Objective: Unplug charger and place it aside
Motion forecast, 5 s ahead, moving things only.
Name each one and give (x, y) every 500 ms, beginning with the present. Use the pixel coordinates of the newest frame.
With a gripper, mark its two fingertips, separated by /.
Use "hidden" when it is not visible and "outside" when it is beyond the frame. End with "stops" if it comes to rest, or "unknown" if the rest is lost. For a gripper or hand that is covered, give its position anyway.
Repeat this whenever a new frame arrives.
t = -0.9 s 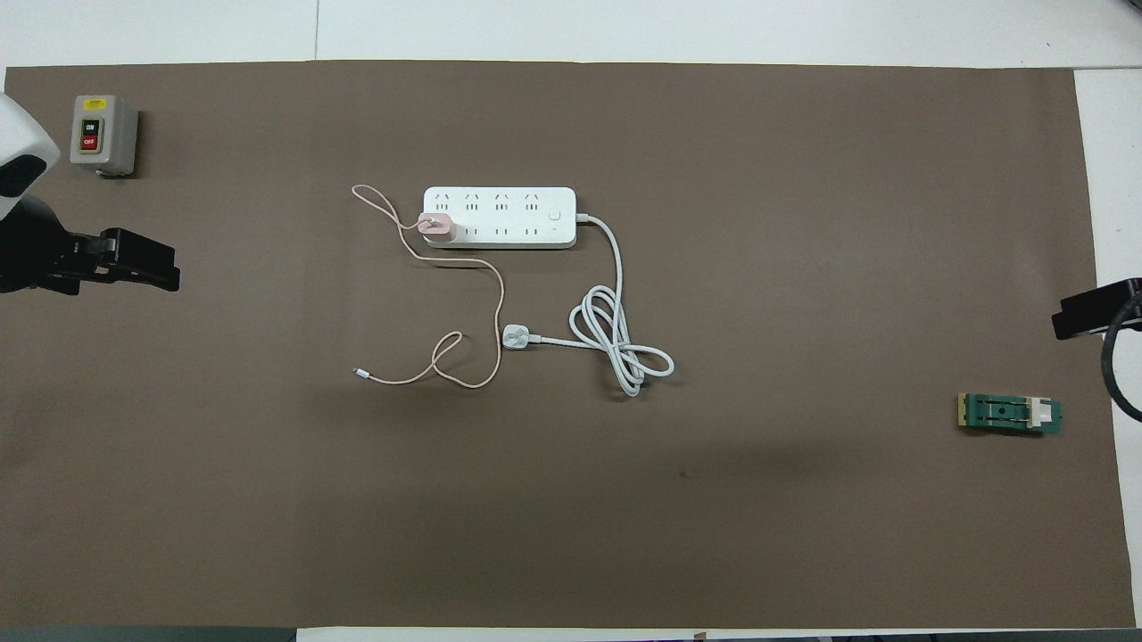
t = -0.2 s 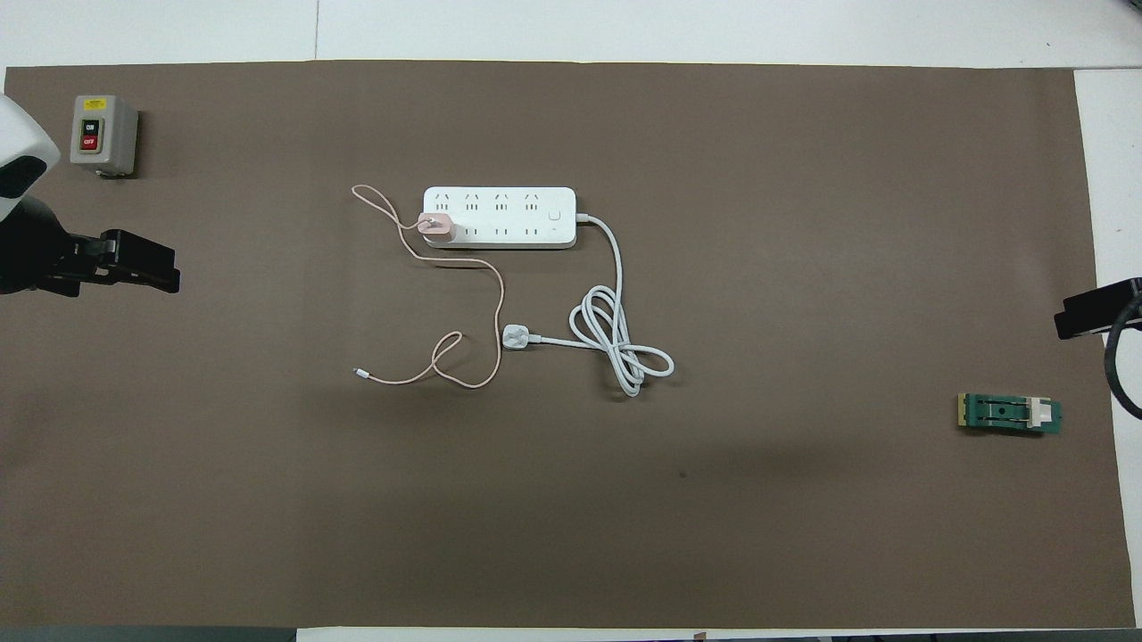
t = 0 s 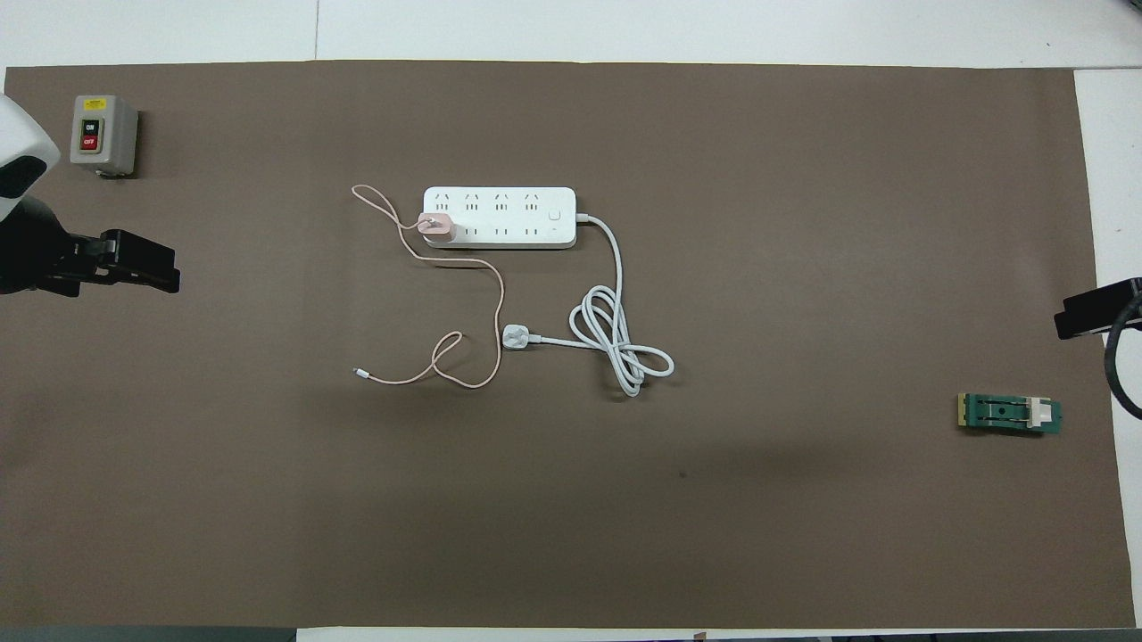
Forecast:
pink charger with cable: (435, 226) (435, 226) (435, 226) (435, 226) (435, 226) hidden hidden (435, 226) (435, 226) (253, 230) (86, 267)
robot's left gripper: (173, 278)/(78, 292) (208, 250)/(130, 303) (322, 188)/(307, 260) (409, 191)/(409, 257) (427, 190)/(431, 254) (437, 203)/(440, 265) (437, 218)/(439, 254) (437, 220)/(437, 240) (387, 199)/(387, 222) (268, 218)/(258, 242) (95, 267)/(71, 288)
robot's right gripper: outside/(1069, 326) outside/(1075, 336) (1046, 330)/(947, 313) (843, 313)/(771, 264) (658, 288)/(622, 218) (570, 268)/(556, 205) (552, 240)/(544, 181) (544, 239)/(538, 180) (546, 246)/(538, 188) (549, 245)/(539, 187) (581, 221)/(570, 160)

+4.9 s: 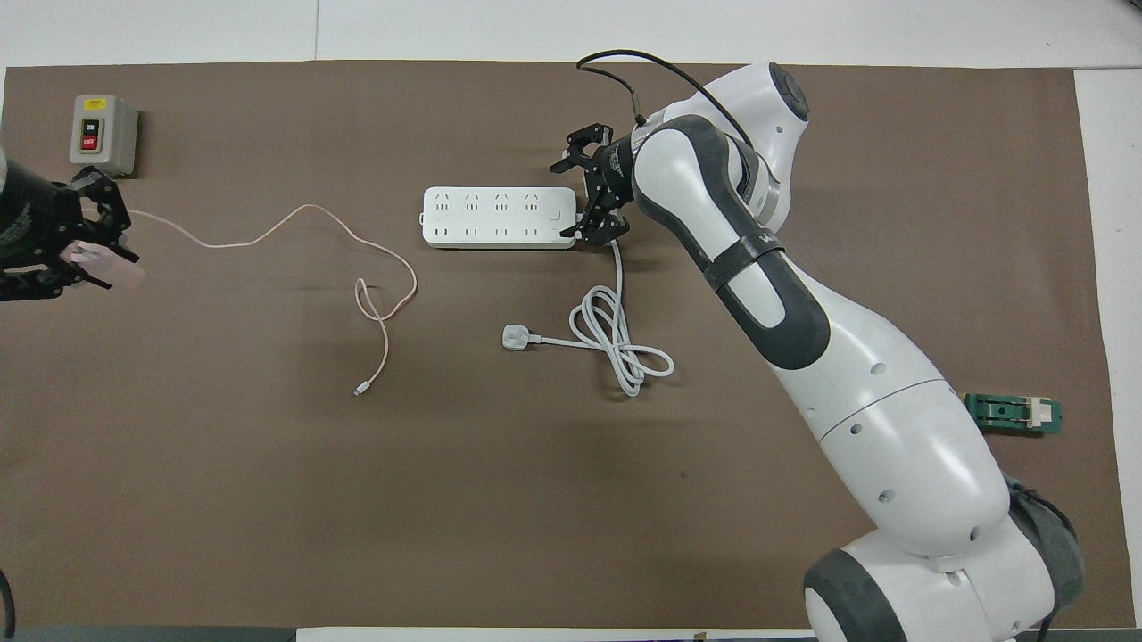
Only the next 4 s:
pink charger with cable: (96, 260) (60, 284) (32, 304) (48, 310) (122, 303) (191, 289) stops
robot's left gripper: (135, 254)/(114, 276) (62, 288)/(32, 301) (66, 309)/(37, 309) (74, 308)/(44, 306) (94, 303)/(6, 298) (96, 300)/(7, 294) (81, 291)/outside (89, 304)/outside (96, 299)/(0, 292)
robot's right gripper: (563, 234)/(553, 175) (668, 202)/(639, 135) (843, 198)/(776, 157) (991, 173)/(902, 168) (1109, 199)/(1003, 206) outside/(1039, 268) (1140, 282)/(1036, 286) stops

